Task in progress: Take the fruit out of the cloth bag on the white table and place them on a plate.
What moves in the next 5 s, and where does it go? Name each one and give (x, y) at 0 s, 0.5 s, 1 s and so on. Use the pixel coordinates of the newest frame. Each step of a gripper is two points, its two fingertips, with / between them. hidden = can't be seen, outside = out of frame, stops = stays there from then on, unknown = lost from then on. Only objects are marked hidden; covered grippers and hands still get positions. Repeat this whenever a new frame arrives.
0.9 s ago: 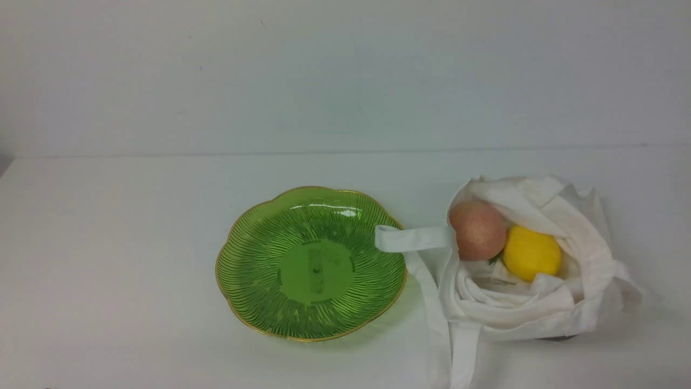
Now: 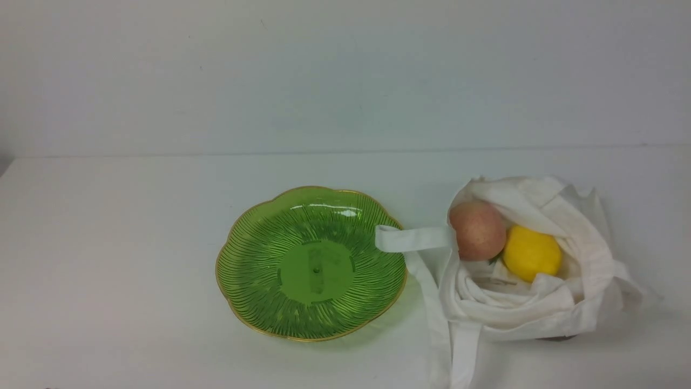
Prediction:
pink peach: (477, 230) (477, 230) (477, 230) (477, 230) (477, 230) (476, 234) (483, 248) (492, 265) (500, 274) (372, 234) (312, 241)
yellow lemon: (532, 254) (532, 254) (532, 254) (532, 254) (532, 254) (532, 254) (527, 258) (520, 263) (517, 265) stops
white cloth bag: (526, 263) (526, 263) (526, 263) (526, 263) (526, 263) (524, 263) (524, 269) (525, 278) stops
robot's right gripper: outside outside outside (574, 233)/(574, 233) (486, 210)/(501, 205) (457, 236)/(500, 221) (461, 245)/(498, 234) (480, 250)/(519, 236) (485, 267)/(525, 255) (398, 206)/(437, 188) (285, 246)/(322, 227)

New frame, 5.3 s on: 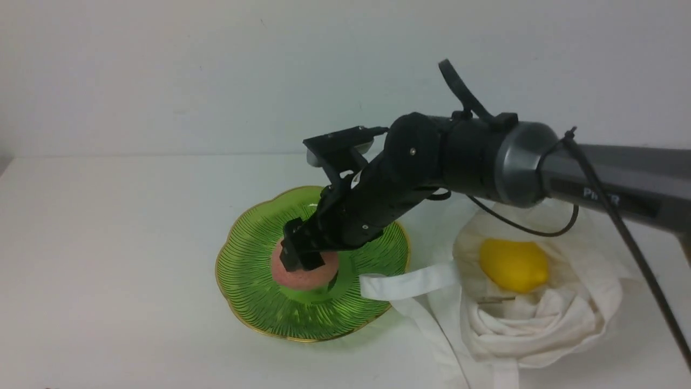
pink peach: (304, 263) (319, 288) stops
robot's right gripper: (288, 260)/(327, 241) (314, 213)/(354, 189) outside outside outside outside outside outside stops

